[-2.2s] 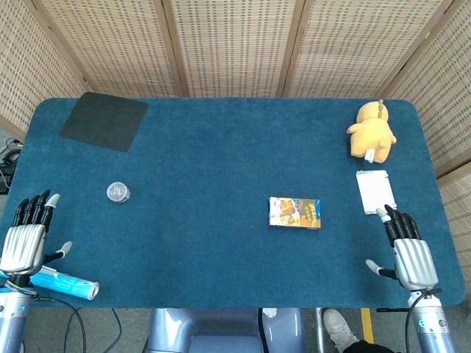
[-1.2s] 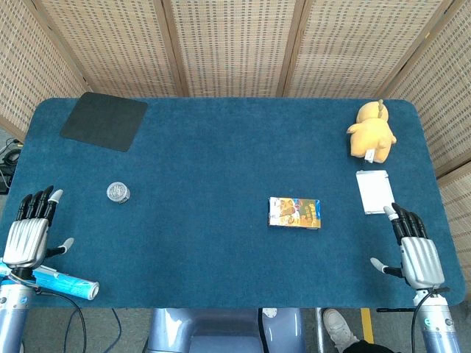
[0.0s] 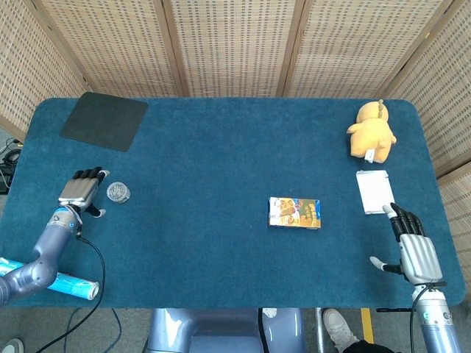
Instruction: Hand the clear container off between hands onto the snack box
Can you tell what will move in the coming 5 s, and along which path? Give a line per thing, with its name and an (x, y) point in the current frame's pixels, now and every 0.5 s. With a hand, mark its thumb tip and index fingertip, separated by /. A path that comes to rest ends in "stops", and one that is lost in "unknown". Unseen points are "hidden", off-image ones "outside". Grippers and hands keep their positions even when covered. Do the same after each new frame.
small round clear container: (118, 193) (118, 193) (120, 196) (130, 189) (167, 186) (204, 194) (229, 203) (236, 207) stops
left robot hand: (104, 211)/(108, 172) (114, 211)/(118, 178) (119, 209)/(124, 183) (128, 201)/(133, 176) (164, 198)/(173, 173) (201, 205)/(212, 181) (226, 213)/(239, 190) (233, 219)/(247, 189) (213, 215)/(226, 174) (151, 216)/(156, 170) (102, 232)/(99, 184)
right robot hand: (371, 257)/(384, 206) (373, 256)/(388, 205) (374, 255)/(389, 204) (375, 255)/(391, 204) (378, 253)/(395, 202) (383, 251)/(401, 201) (386, 249)/(405, 200) (387, 249)/(406, 200) (385, 250)/(404, 200) (381, 251)/(398, 201) (361, 245)/(372, 195)

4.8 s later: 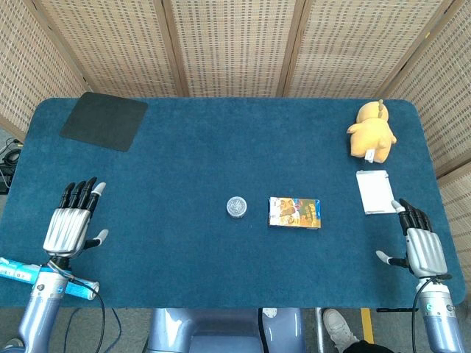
small round clear container: (236, 207) (236, 207) (236, 207) (236, 207) (236, 207) (236, 207) (236, 207) (237, 208) (238, 211) (238, 208) (257, 191)
left robot hand: (107, 231)/(104, 184) (95, 232)/(91, 184) (92, 234)/(88, 185) stops
right robot hand: (377, 252)/(393, 201) (338, 235)/(341, 185) (290, 230)/(283, 185) (256, 229)/(246, 190) (245, 228)/(236, 191) (239, 225)/(229, 190) (238, 223)/(228, 191) (239, 223)/(230, 194) (238, 223)/(233, 198) (239, 220)/(233, 194) (257, 203)/(252, 178)

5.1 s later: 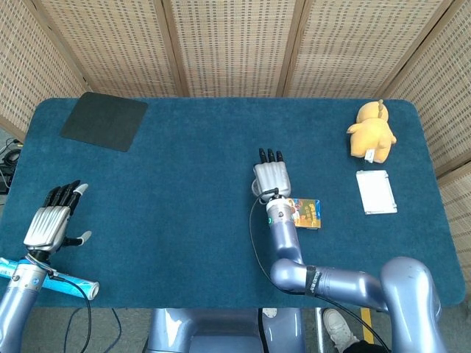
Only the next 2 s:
small round clear container: (262, 187) (285, 179) (294, 183) stops
right robot hand: (261, 199)/(257, 174) (284, 191)/(281, 166) (293, 194)/(290, 167) (297, 194)/(294, 159) (301, 194)/(296, 154)

